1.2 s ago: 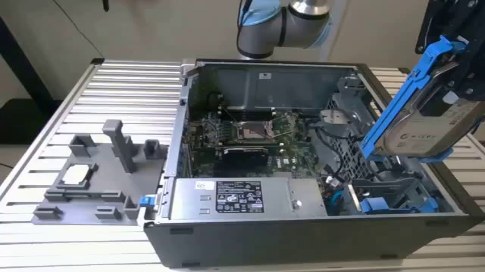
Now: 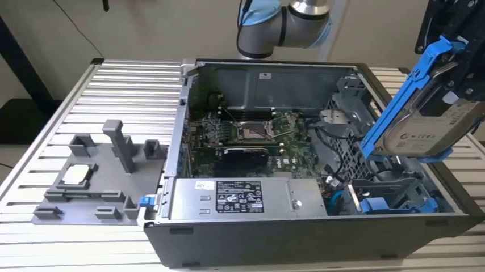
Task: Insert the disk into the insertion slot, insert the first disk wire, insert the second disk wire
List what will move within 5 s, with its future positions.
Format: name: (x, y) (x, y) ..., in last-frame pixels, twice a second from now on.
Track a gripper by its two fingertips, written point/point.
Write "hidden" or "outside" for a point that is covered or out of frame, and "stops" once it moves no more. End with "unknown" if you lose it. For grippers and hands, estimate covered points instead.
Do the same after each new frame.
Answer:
hard disk in blue caddy: (435, 107) (433, 114) (431, 121) (428, 128) (426, 134) (424, 138) (421, 142) (419, 147) (417, 150) (415, 153) (413, 156)
gripper: (416, 100)/(428, 113) (414, 103)/(426, 116) (413, 110)/(425, 123) (412, 119)/(424, 133) (410, 125)/(421, 139) (409, 129)/(420, 143) (408, 133)/(420, 147) (407, 137)/(418, 151) (404, 140)/(415, 154) (402, 143)/(413, 157) (400, 146)/(410, 160)

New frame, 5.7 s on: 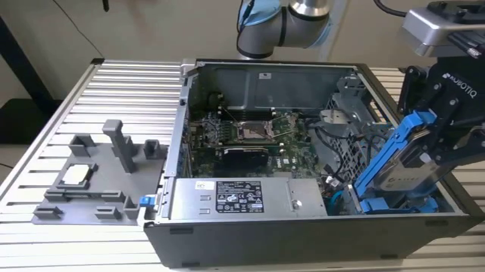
hard disk in blue caddy: (412, 160) (411, 162) (409, 164) (407, 167) (405, 171) (404, 174) (402, 176) (402, 177) (399, 180) (386, 199) (381, 206)
gripper: (402, 150)/(411, 164) (400, 152)/(409, 165) (397, 154)/(406, 168) (393, 158)/(402, 171) (390, 161)/(398, 175) (387, 165)/(395, 179) (384, 169)/(392, 182) (384, 170)/(391, 183) (383, 170)/(391, 183) (381, 166)/(394, 187) (381, 163)/(396, 188)

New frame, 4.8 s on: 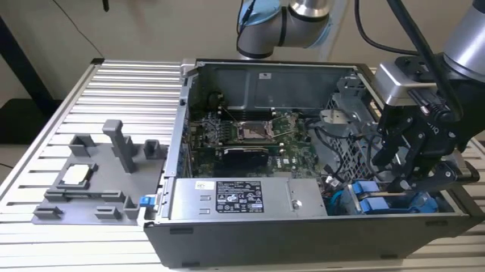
gripper: (381, 163)/(396, 189) (382, 161)/(398, 186) (387, 156)/(403, 181) (391, 154)/(407, 180) (399, 151)/(415, 176) (400, 147)/(416, 172) (401, 147)/(417, 172) (406, 147)/(422, 172) (412, 146)/(429, 171) (416, 144)/(433, 169) (419, 143)/(436, 168)

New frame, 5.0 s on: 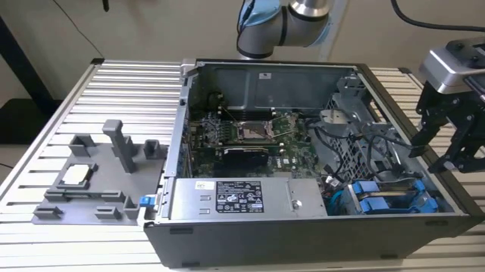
gripper: (419, 143)/(436, 168) (417, 141)/(434, 165) (415, 140)/(432, 164) (414, 140)/(431, 164) (417, 145)/(427, 160) (420, 150)/(423, 156) (420, 150)/(423, 155) (420, 150)/(423, 155) (420, 152)/(423, 158) (417, 157)/(420, 162) (412, 161)/(415, 166)

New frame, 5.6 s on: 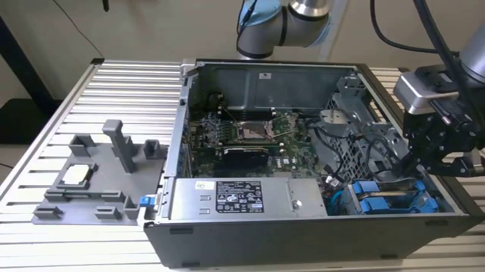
gripper: (408, 166)/(411, 171) (407, 170)/(410, 175) (407, 173)/(410, 178) (406, 174)/(409, 179) (406, 175)/(409, 180) (406, 176)/(409, 181) (405, 176)/(409, 181) (404, 178)/(408, 183) (404, 178)/(407, 183) (403, 177)/(408, 184) (405, 173)/(411, 182)

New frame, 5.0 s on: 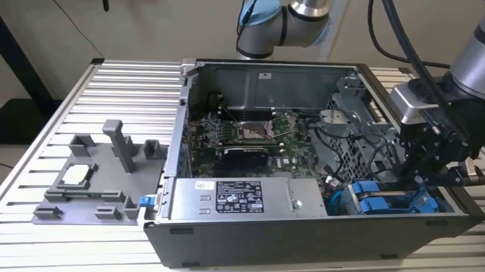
gripper: (405, 173)/(411, 182) (413, 164)/(420, 173) (421, 155)/(429, 164) (422, 154)/(430, 163) (419, 149)/(426, 158) (414, 140)/(419, 149) (408, 135)/(413, 145) (402, 131)/(407, 141) (395, 128)/(400, 137) (388, 129)/(393, 138) (380, 128)/(385, 137)

